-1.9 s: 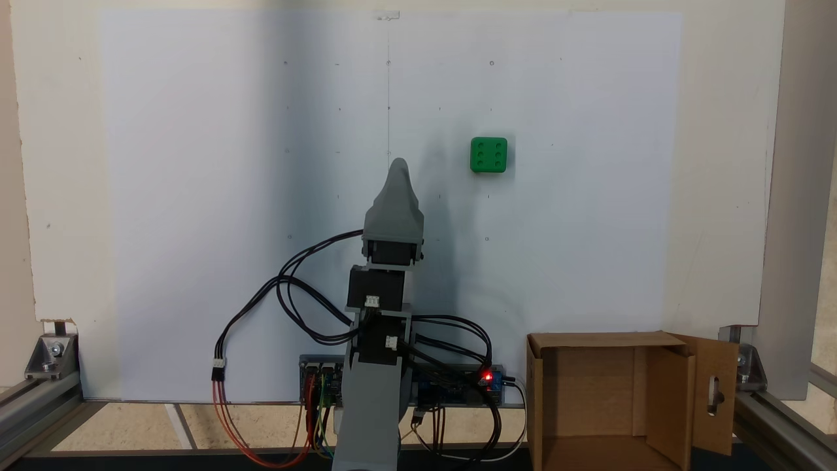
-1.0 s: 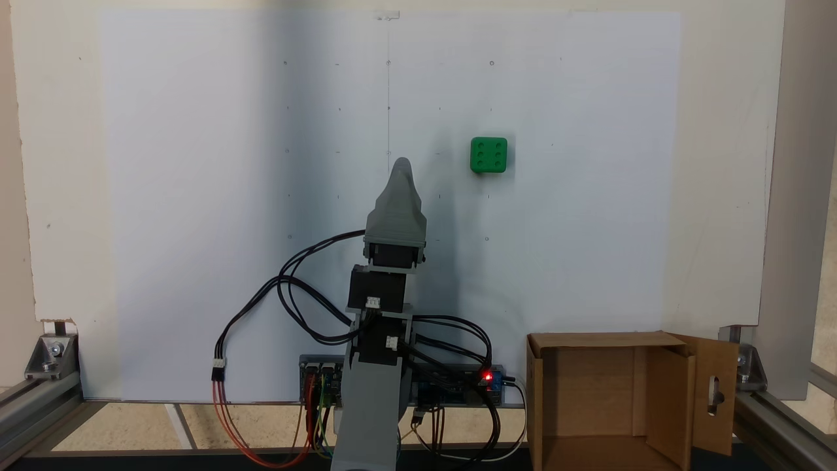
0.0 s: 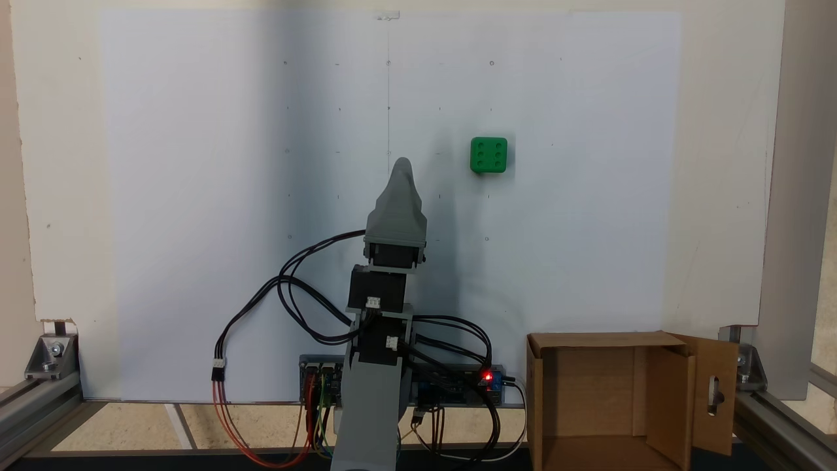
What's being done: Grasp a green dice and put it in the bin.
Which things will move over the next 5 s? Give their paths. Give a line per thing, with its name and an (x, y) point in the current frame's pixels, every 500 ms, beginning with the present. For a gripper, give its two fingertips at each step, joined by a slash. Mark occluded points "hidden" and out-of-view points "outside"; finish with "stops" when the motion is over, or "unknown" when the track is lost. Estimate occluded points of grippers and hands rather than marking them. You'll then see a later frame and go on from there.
gripper: (386, 213)/(390, 187) (389, 192)/(392, 174) (418, 124)/(414, 145) (476, 116)/(459, 164) (474, 93)/(474, 153) (510, 92)/(510, 152) (510, 85)/(511, 143) (510, 83)/(510, 140) (511, 82)/(506, 138) stops

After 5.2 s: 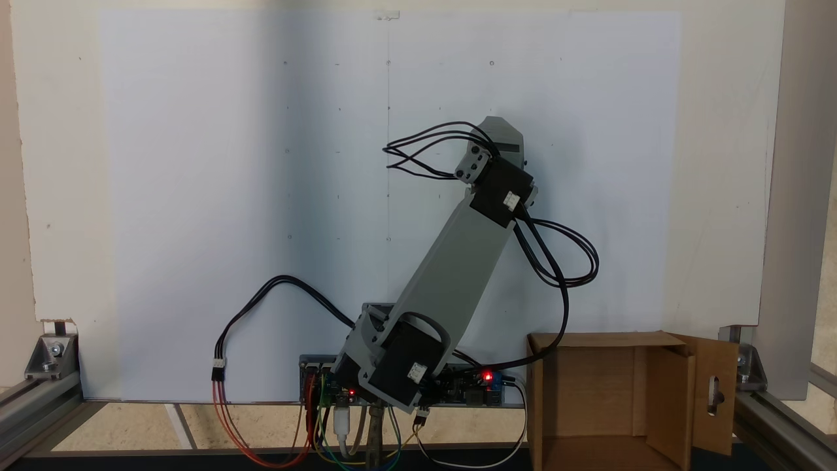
gripper: (503, 83)/(499, 135) (498, 80)/(495, 132) (503, 74)/(500, 126) (505, 74)/(501, 125) (508, 101)/(505, 126) (576, 111)/(564, 139) (731, 410)/(693, 407) (691, 399)/(661, 396) (702, 410)/(652, 405) outside/(762, 383) (538, 49)/(508, 92)

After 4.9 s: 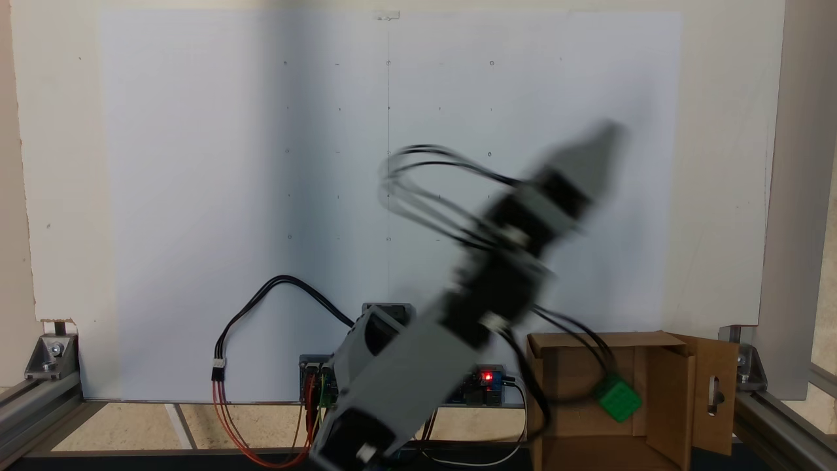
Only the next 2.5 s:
gripper: (637, 80)/(588, 116) (397, 112)/(396, 137) (373, 141)/(376, 148) (367, 197)/(370, 176) (365, 256)/(367, 210) unknown

